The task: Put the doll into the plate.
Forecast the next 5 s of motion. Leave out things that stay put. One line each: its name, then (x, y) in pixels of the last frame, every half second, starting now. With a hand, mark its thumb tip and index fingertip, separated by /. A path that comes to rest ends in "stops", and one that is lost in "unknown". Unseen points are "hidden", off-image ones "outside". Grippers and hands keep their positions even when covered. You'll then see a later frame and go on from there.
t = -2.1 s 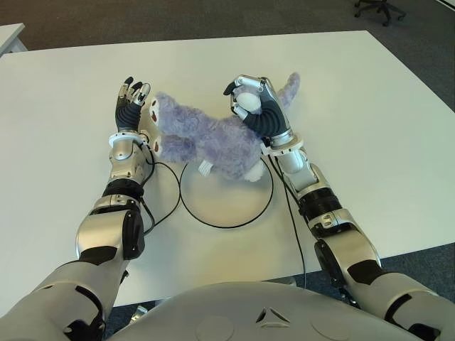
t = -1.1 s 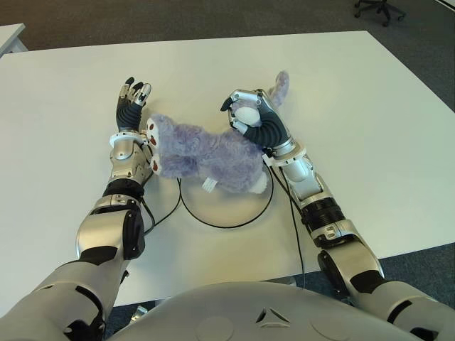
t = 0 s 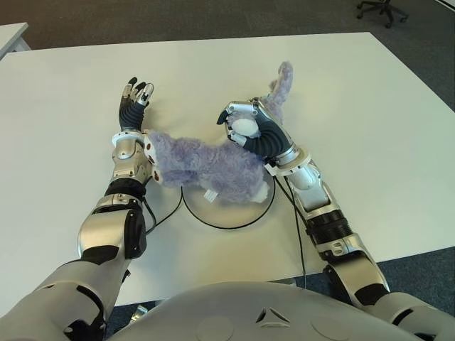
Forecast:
right robot hand: (229, 133)/(218, 124) (228, 134)/(218, 124) (228, 133)/(218, 124) (227, 133)/(218, 124) (226, 134)/(217, 126) (226, 134)/(217, 128) (226, 136)/(217, 130) (226, 137)/(216, 131) (225, 138)/(216, 132) stops

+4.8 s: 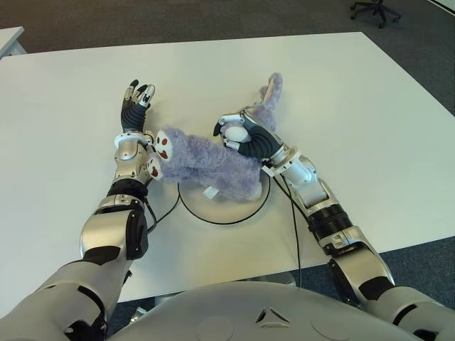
right robot hand: (224, 141)/(215, 135) (224, 141)/(215, 136) (223, 141)/(214, 136) (223, 141)/(213, 136) (222, 142)/(213, 135) (220, 144)/(211, 130) (216, 148)/(208, 119) (213, 152)/(205, 107) stops

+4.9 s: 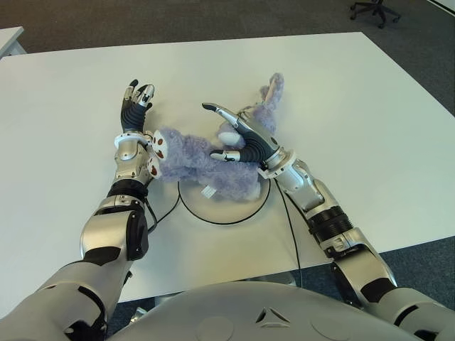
right robot hand: (210, 154)/(203, 105) (211, 156)/(202, 107) (214, 161)/(203, 109) (217, 165)/(204, 110) (220, 163)/(208, 106) (225, 160)/(214, 99) (228, 158)/(217, 92) (230, 156)/(219, 85) (230, 154)/(219, 82) (232, 153)/(220, 81) (235, 151)/(225, 75)

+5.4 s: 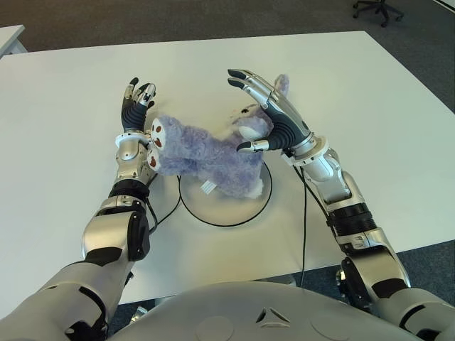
right robot hand: (237, 148)/(228, 71) (242, 145)/(232, 65) (248, 141)/(235, 58) (252, 138)/(239, 55) (259, 129)/(247, 51) (268, 122)/(260, 41) (276, 116)/(271, 32) (282, 108)/(284, 25) (287, 99)/(298, 18) (295, 88)/(310, 13) (302, 72)/(315, 16)

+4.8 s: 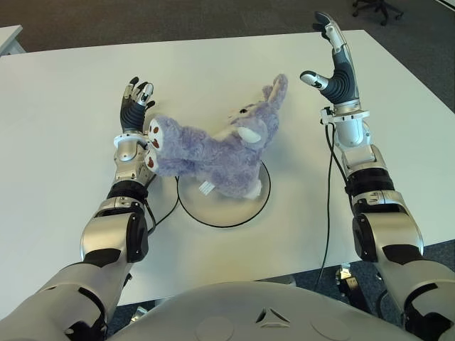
right robot hand: (301, 76)/(316, 13) (304, 66)/(315, 22) (306, 62)/(318, 28) (305, 59)/(319, 28) (305, 58)/(319, 33) (304, 62)/(318, 42) (304, 65)/(317, 51) (305, 63)/(314, 55) (305, 63)/(310, 58) (305, 68)/(310, 67) (292, 78)/(308, 75)

